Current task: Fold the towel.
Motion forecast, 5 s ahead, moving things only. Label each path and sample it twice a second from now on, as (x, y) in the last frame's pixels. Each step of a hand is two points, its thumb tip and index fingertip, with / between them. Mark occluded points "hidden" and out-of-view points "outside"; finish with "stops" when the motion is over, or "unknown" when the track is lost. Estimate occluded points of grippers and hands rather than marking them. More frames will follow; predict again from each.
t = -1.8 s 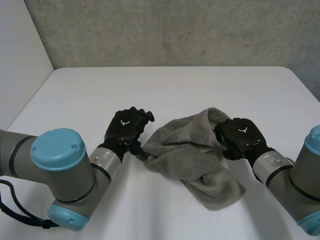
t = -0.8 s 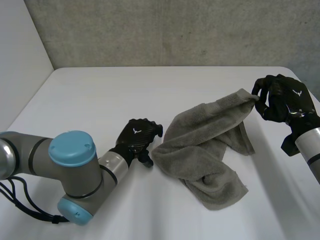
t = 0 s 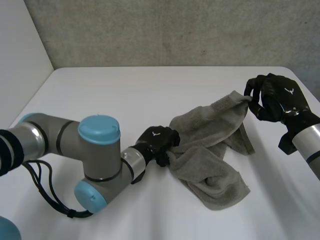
gray towel: (209, 149) (186, 156) (118, 57) (131, 113) (157, 139) (162, 142) (162, 144) (157, 141) (150, 121) (148, 103) (152, 114)
left robot hand: (169, 160)/(177, 145) (142, 134)/(149, 122) outside (116, 146)/(125, 131) (110, 154)/(124, 112) (104, 167)/(118, 137) (107, 165)/(117, 151) (106, 145)/(114, 135) (97, 109)/(103, 100) (88, 92)/(93, 86) (89, 148)/(104, 124)
right robot hand: (250, 104)/(246, 96) (220, 126)/(212, 117) outside (234, 124)/(229, 116) (270, 125)/(267, 118) (276, 127)/(274, 121) (274, 128)/(271, 122) (254, 112)/(249, 107) (233, 91)/(228, 86) (223, 90)/(218, 84) (238, 122)/(233, 117)

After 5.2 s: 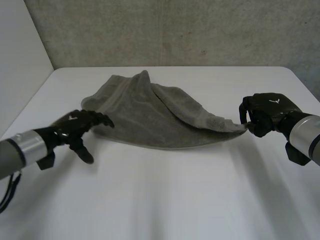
gray towel: (152, 115) (154, 116) (154, 116) (155, 116) (154, 114) (154, 114) (161, 109) (154, 131) (147, 88) (141, 67) (153, 106)
left robot hand: (91, 161)/(113, 126) (102, 143)/(114, 116) (102, 139)/(110, 119) (101, 130)/(105, 116) (94, 124)/(98, 110) (93, 122)/(97, 112) (75, 107)/(79, 99) (70, 106)/(74, 98) (82, 41)/(86, 33) (71, 49)/(76, 41) (68, 109)/(71, 103)
right robot hand: (249, 127)/(243, 122) (246, 134)/(241, 130) (244, 137)/(239, 132) (242, 141)/(237, 136) (242, 142)/(237, 137) (244, 140)/(239, 135) (271, 104)/(265, 99) (275, 115)/(270, 110) (254, 16)/(247, 15) (237, 56)/(230, 51) (261, 116)/(255, 112)

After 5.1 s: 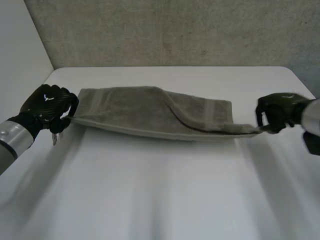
gray towel: (156, 114) (164, 133) (164, 134) (165, 136) (166, 140) stops
left robot hand: (67, 121)/(70, 116) (78, 152)/(83, 144) (79, 141)/(83, 133) (80, 131)/(84, 123) (79, 118)/(82, 112) (80, 119)/(82, 113) (81, 123)/(83, 117) (81, 123)/(83, 117) (81, 122)/(83, 116) (82, 123)/(84, 117) (83, 125)/(85, 119)
right robot hand: (266, 128)/(260, 125) (285, 140)/(280, 134) (274, 146)/(262, 124) (263, 153)/(245, 114) (234, 179)/(211, 142) (226, 194)/(207, 170) (242, 204)/(224, 179) (245, 188)/(228, 165) (250, 172)/(235, 151) (256, 182)/(239, 157) (259, 208)/(236, 177)

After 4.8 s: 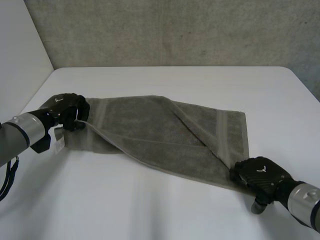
gray towel: (166, 140) (167, 140) (167, 140) (167, 140) (170, 141) (174, 145) (178, 148) (179, 128) (182, 130) (183, 130) (187, 131)
left robot hand: (82, 125)/(85, 119) (83, 126)/(86, 120) (84, 127)/(86, 121) (85, 128)/(87, 122) (88, 129)/(90, 123) (92, 132)/(95, 126) (97, 134)/(99, 128) (99, 94)/(103, 89) (113, 101)/(117, 94) (104, 110)/(111, 87) (97, 119)/(106, 88)
right robot hand: (256, 210)/(233, 179) (263, 206)/(240, 174) (269, 202)/(248, 168) (266, 191)/(250, 163) (262, 179)/(250, 157) (262, 170)/(251, 153) (262, 161)/(251, 148) (258, 115)/(254, 103) (266, 123)/(262, 113) (276, 133)/(270, 107) (286, 139)/(280, 107)

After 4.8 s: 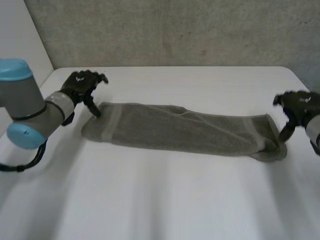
gray towel: (183, 130) (193, 132) (203, 133) (213, 135) (201, 133) (183, 136) (183, 136) (181, 136) (180, 136) (192, 138) (188, 141)
left robot hand: (98, 115)/(107, 83) (96, 126)/(105, 97) (94, 136)/(104, 112) (93, 147)/(102, 127) (93, 130)/(104, 102) (124, 132)/(137, 103) (157, 142)/(172, 111) (150, 144)/(162, 109) (142, 146)/(152, 107) (140, 142)/(149, 103) (134, 124)/(140, 82)
right robot hand: (282, 139)/(274, 104) (293, 140)/(288, 111) (305, 141)/(301, 119) (316, 142)/(314, 126) (228, 105)/(218, 85) (200, 150)/(183, 120) (236, 169)/(216, 131) (239, 167)/(223, 133) (242, 165)/(230, 134) (238, 148)/(232, 124) (195, 158)/(179, 137)

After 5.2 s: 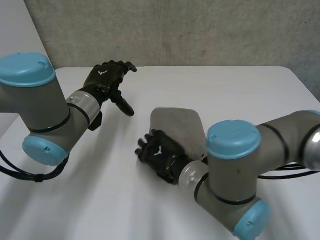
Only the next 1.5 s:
left robot hand: (131, 114)/(135, 71) (165, 140)/(170, 97) (158, 148)/(161, 105) (124, 80)/(127, 14)
right robot hand: (161, 173)/(138, 152) (202, 156)/(186, 116) (214, 150)/(203, 108) (261, 87)/(261, 25)

